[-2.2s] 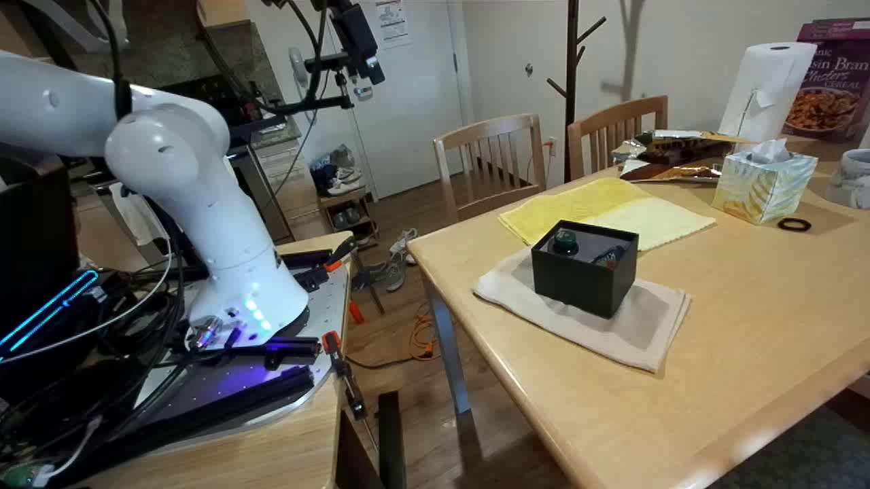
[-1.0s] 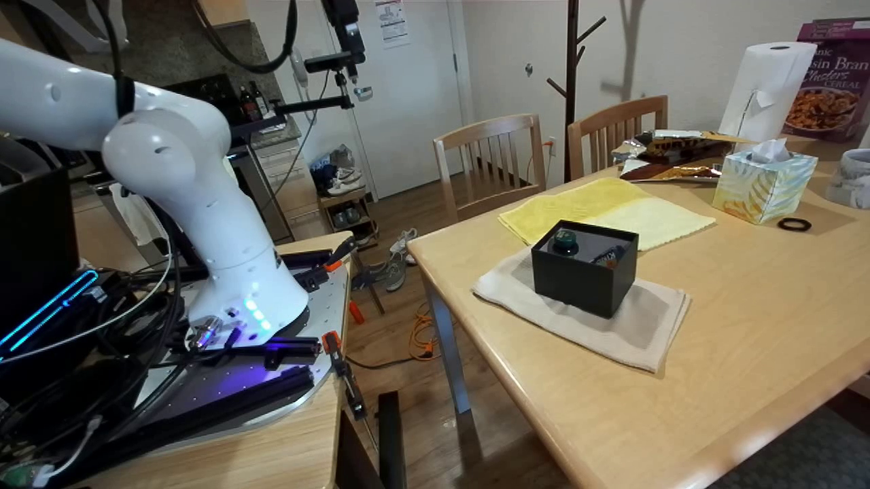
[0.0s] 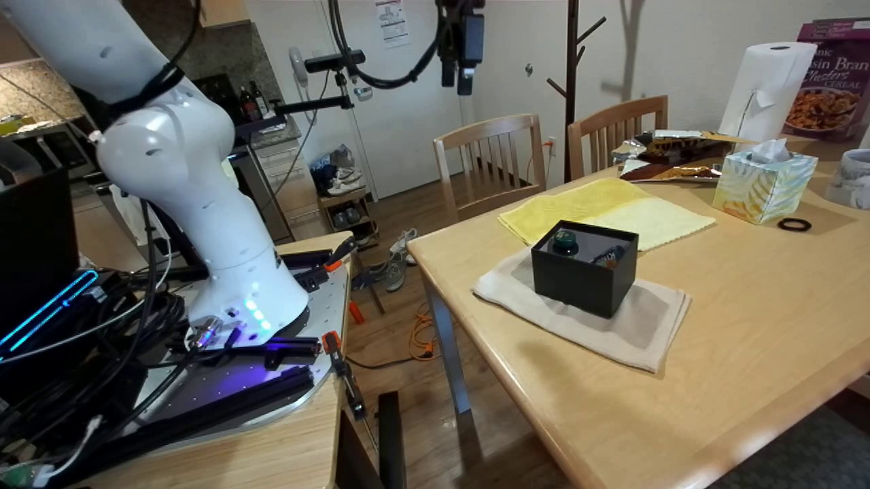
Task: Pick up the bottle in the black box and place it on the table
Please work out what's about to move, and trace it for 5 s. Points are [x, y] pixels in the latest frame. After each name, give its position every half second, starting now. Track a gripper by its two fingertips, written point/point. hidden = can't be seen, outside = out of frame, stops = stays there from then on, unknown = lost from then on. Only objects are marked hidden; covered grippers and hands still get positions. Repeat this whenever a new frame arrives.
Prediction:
gripper: [464, 95]/[449, 88] [482, 151]/[467, 138] [510, 133]/[491, 122] [540, 171]/[523, 153] [570, 212]/[554, 190] [552, 217]/[539, 194] [557, 215]/[544, 194] [559, 232]/[548, 213] [566, 237]/[555, 217] [563, 246]/[554, 224] [558, 249]/[551, 228]

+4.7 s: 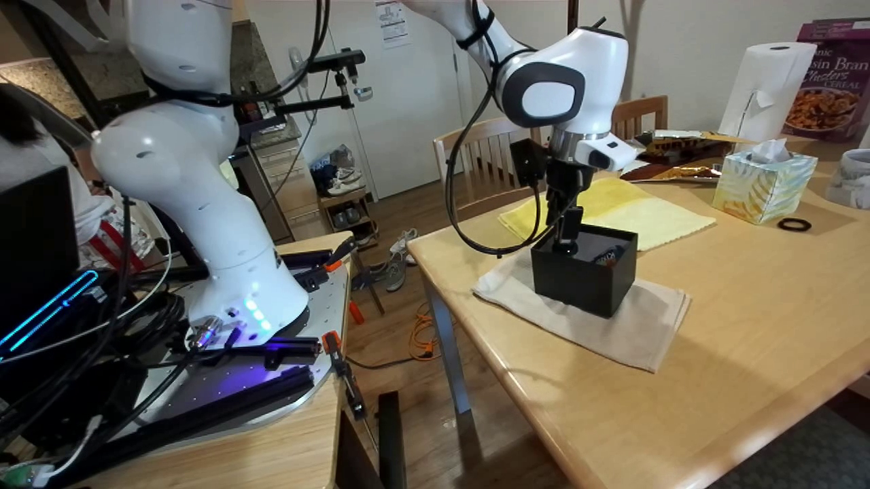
gripper: [559, 251]/[551, 227] [557, 244]/[552, 228] [559, 244]/[553, 223] [563, 247]/[556, 221] [561, 247]/[560, 219] [568, 256]/[567, 228] [585, 266]/[584, 240] [588, 262]/[587, 249] [587, 249]/[587, 249] [584, 239]/[584, 238] [585, 196]/[584, 196]

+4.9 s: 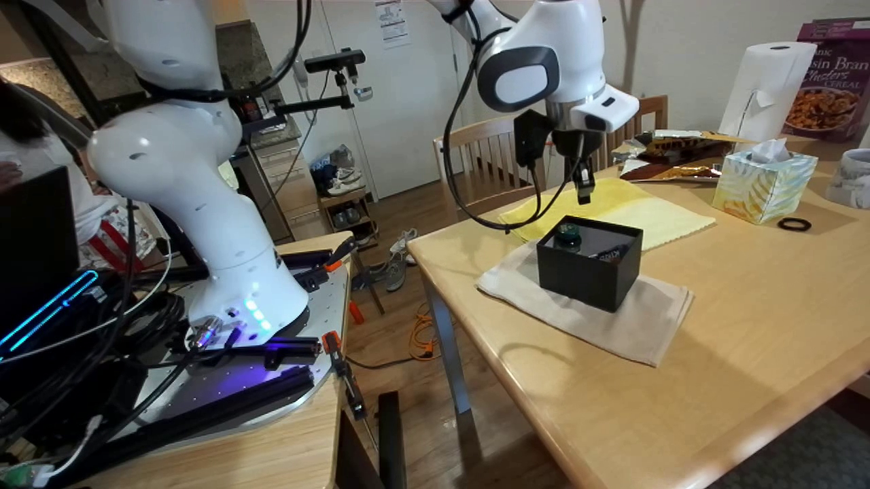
gripper: [584, 203]/[584, 202] [570, 184]/[568, 176] [542, 212]/[541, 191] [527, 222]/[526, 196] [526, 235]/[529, 209] [543, 235]/[546, 208] [542, 232]/[553, 204] [556, 234]/[572, 205] [560, 237]/[578, 209] [552, 238]/[571, 214] [543, 237]/[563, 214]

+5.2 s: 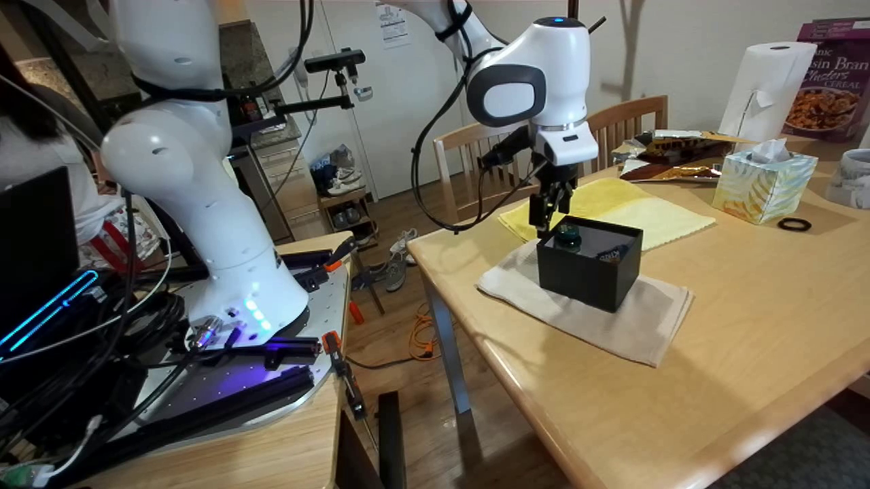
gripper: [543, 238]/[563, 214] [544, 239]/[563, 216] [548, 245]/[567, 222] [559, 243]/[578, 219] [561, 245]/[579, 221] [562, 247]/[581, 222] [563, 250]/[584, 225] [559, 249]/[579, 224] [558, 253]/[575, 232] [566, 248]/[575, 237] [572, 234]/[582, 222]

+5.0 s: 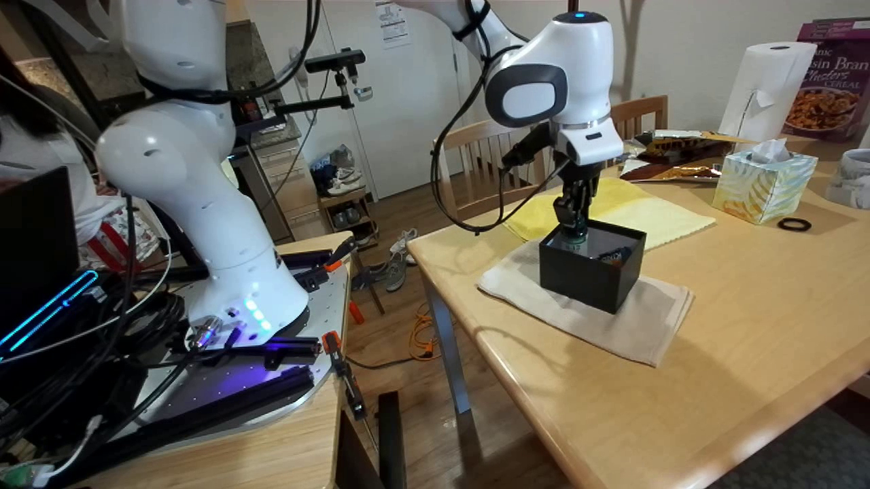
small green bottle with white label: [575, 239] [576, 213] [561, 185] [527, 176] [508, 200] [468, 232] [459, 234] stops
gripper: [572, 234]/[582, 222] [573, 203]/[581, 191] [558, 168]/[565, 157] [520, 164]/[532, 153] [498, 194]/[514, 183] [458, 226]/[474, 219] [449, 228]/[465, 223] [448, 221]/[479, 211] [447, 203]/[479, 188] [422, 180]/[447, 161] [404, 181]/[421, 162]

